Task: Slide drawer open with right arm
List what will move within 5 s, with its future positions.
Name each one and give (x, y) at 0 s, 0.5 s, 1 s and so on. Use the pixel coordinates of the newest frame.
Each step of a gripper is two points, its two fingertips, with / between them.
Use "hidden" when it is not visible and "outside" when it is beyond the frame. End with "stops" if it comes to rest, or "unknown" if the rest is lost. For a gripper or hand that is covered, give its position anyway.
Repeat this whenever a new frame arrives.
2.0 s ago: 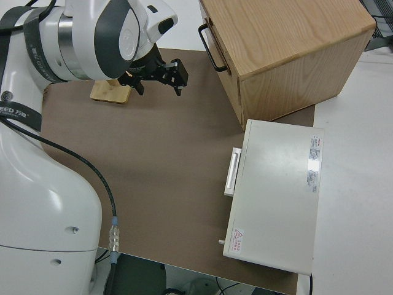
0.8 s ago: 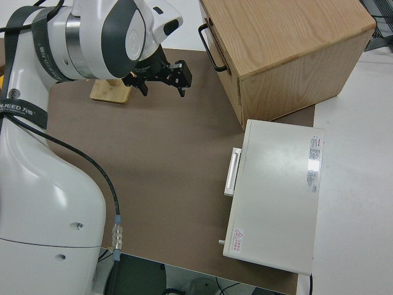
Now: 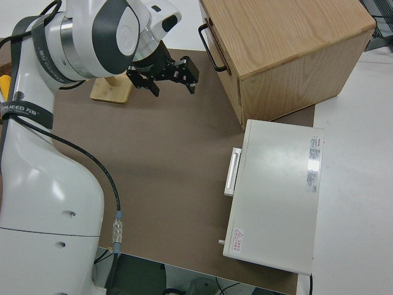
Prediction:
robot's right gripper: (193, 90)/(160, 93) (192, 76)/(163, 85) (190, 57)/(167, 76) (190, 34)/(176, 60) (194, 24)/(189, 52) (198, 27)/(197, 52) (200, 30)/(201, 53) (204, 31)/(207, 53) (207, 36)/(211, 54) (212, 40)/(213, 45) (212, 40)/(213, 44)

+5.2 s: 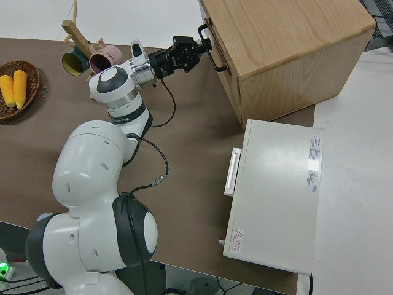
wooden drawer with black handle: (260, 37) (241, 45) (222, 53) (204, 60) (192, 65) (179, 70) stops
small green tissue pack: hidden hidden hidden (199, 72) (187, 77) (174, 83) stops
robot's right gripper: (212, 40)/(212, 44) (196, 46)/(197, 50) (173, 55)/(175, 59) (148, 66)/(150, 69) (125, 76)/(128, 79) (123, 77)/(125, 81) (120, 76)/(124, 83) (105, 73)/(117, 90) (107, 78)/(116, 95) (103, 82)/(102, 97) (107, 81)/(97, 95)

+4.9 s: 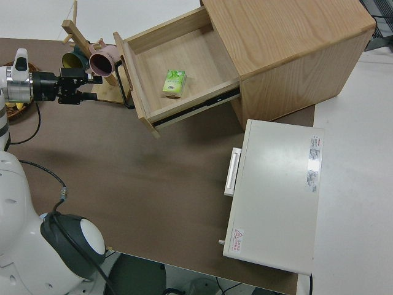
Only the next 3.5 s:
robot's right gripper: (105, 81)/(96, 96) (118, 87)/(96, 95) (137, 86)/(107, 89) (166, 85)/(133, 86) (178, 92)/(144, 90) (179, 94)/(145, 91) (185, 95)/(151, 92) unknown

